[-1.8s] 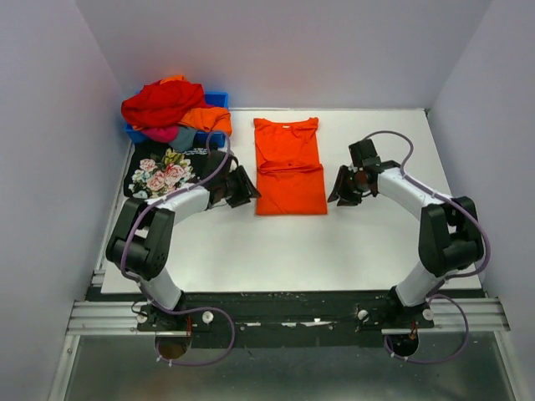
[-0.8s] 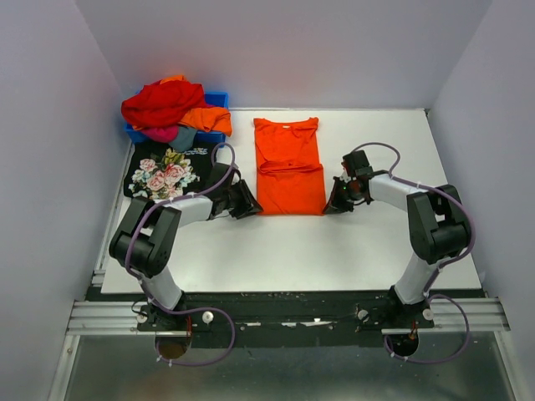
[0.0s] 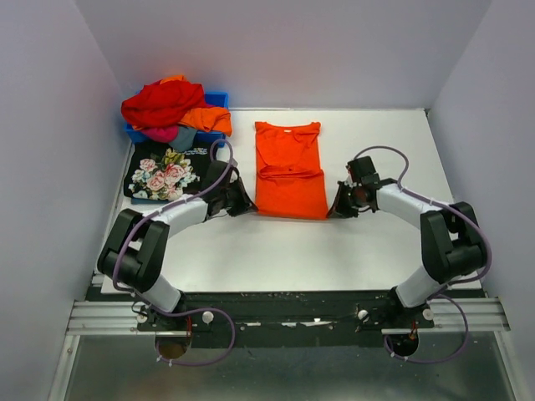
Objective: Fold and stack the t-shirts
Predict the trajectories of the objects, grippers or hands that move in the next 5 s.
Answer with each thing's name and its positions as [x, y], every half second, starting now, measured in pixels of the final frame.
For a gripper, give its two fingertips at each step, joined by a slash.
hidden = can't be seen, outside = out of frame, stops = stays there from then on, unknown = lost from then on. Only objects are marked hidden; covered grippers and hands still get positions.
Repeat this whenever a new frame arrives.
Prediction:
orange t-shirt: [289, 171] [292, 181] [293, 194] [292, 192] [292, 184] [291, 182] [290, 182] [290, 182] [289, 183] [285, 181] [267, 165]
robot's left gripper: [257, 209]/[257, 209] [257, 206]/[257, 206] [257, 217]/[257, 217] [255, 172]/[255, 172] [262, 152]/[262, 152] [253, 155]/[265, 148] [253, 161]/[265, 154] [258, 162]/[267, 156] [265, 159]/[265, 159] [261, 157]/[261, 157] [239, 143]/[239, 143]
robot's right gripper: [329, 216]/[329, 216] [339, 213]/[339, 213] [346, 217]/[346, 217] [340, 179]/[340, 179] [335, 163]/[335, 163] [329, 161]/[337, 165] [323, 163]/[333, 169] [318, 168]/[326, 172] [317, 170]/[318, 170] [322, 165]/[322, 165] [303, 157]/[303, 157]

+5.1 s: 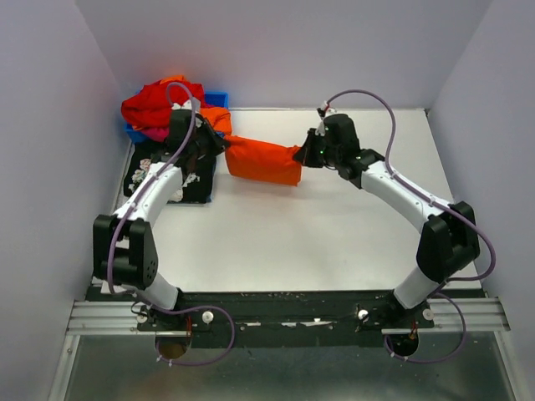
orange t-shirt: [263, 161] [196, 158] [161, 181] [163, 181] [167, 178] [170, 176] stops
robot's left gripper: [228, 144]/[228, 144] [150, 141]/[150, 141] [112, 165]/[112, 165] [118, 163]/[118, 163] [135, 149]/[135, 149] [127, 145]/[137, 132] [157, 168]/[161, 157] [168, 174]/[170, 166] [176, 153]/[179, 144] [190, 164]/[191, 156] [204, 148]/[206, 140]
robot's right gripper: [294, 157]/[294, 157] [229, 142]/[229, 142] [193, 162]/[193, 162] [191, 160]/[191, 160] [203, 152]/[204, 152] [211, 152]/[220, 152] [239, 179]/[247, 178] [257, 200]/[264, 198] stops

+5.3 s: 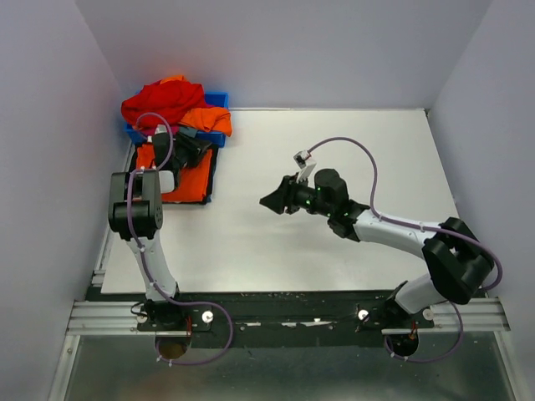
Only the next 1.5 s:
robot's left gripper: [205, 150]/[209, 142] [217, 156]/[237, 147] [231, 211]/[255, 214] [229, 207]/[252, 211]
robot's right gripper: [261, 200]/[268, 197] [301, 190]/[323, 185] [334, 216]/[358, 216] [338, 214]/[362, 216]

